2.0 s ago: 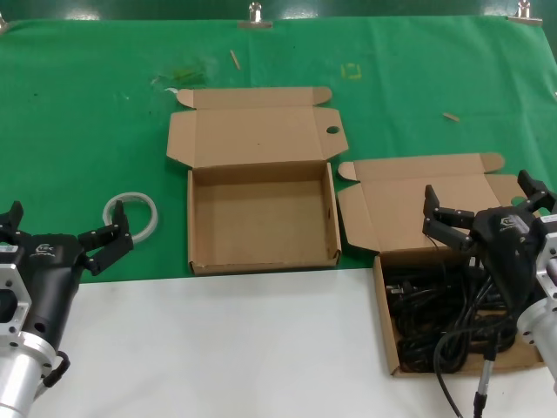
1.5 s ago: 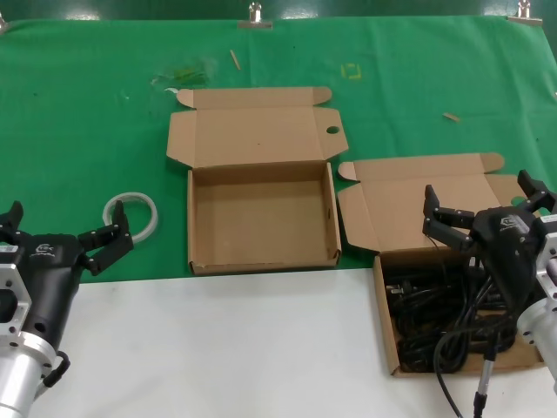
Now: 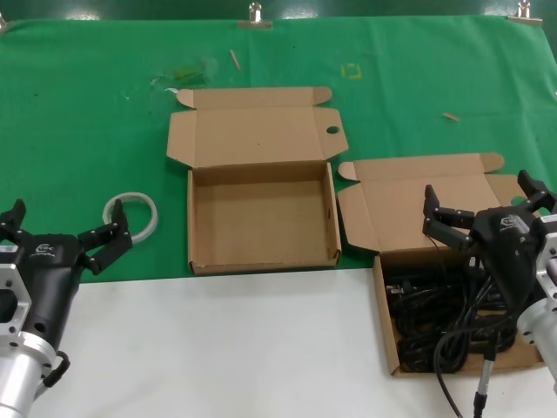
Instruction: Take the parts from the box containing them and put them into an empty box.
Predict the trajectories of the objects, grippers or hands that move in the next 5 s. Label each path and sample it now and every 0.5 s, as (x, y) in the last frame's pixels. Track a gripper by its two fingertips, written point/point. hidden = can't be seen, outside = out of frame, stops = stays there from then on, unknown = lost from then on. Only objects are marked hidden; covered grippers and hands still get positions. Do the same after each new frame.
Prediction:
robot's left gripper: (22, 202)/(119, 203) (34, 197)/(111, 198) (50, 192)/(98, 193) (68, 190)/(83, 190) (73, 189)/(79, 189) stops
robot's right gripper: (430, 190)/(519, 176) (429, 190)/(518, 176) (402, 190)/(487, 171) (380, 209)/(453, 163) (389, 274)/(419, 192) (465, 302)/(443, 219) (496, 294)/(449, 229) (490, 320)/(435, 257) (501, 332)/(443, 276) (494, 335)/(442, 284) (479, 328)/(444, 292)

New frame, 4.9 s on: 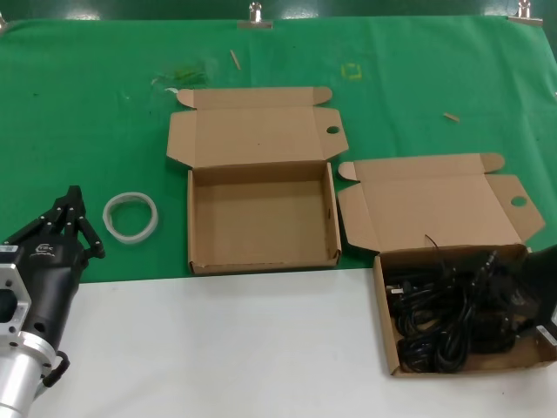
bundled black power cord: (464, 313) (461, 313) (465, 314) (440, 291) (416, 268) (343, 241) (279, 216) (261, 209) (258, 214) (254, 222) (256, 223)
robot's right gripper: (481, 328)/(443, 289) (474, 329)/(453, 308) (477, 319)/(468, 309) (476, 304)/(468, 294) (414, 270)/(408, 259) (340, 245)/(335, 235) (282, 221)/(277, 211) (267, 213)/(263, 203) (266, 221)/(261, 212) (269, 230)/(261, 215) (267, 229)/(253, 192)

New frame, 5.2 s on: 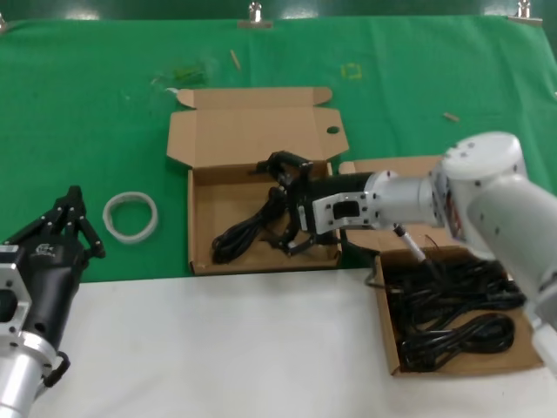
robot's left gripper: (73, 189)/(79, 189) (73, 189)/(79, 189) (69, 189)/(82, 190) (55, 191)/(94, 192) (38, 196)/(108, 196) (24, 201)/(118, 202) stops
robot's right gripper: (260, 233)/(252, 181) (261, 228)/(280, 159) (264, 232)/(288, 157) (276, 227)/(316, 160) (302, 219)/(358, 163) (341, 210)/(411, 168) (393, 200)/(475, 174) (435, 191)/(525, 178) stops

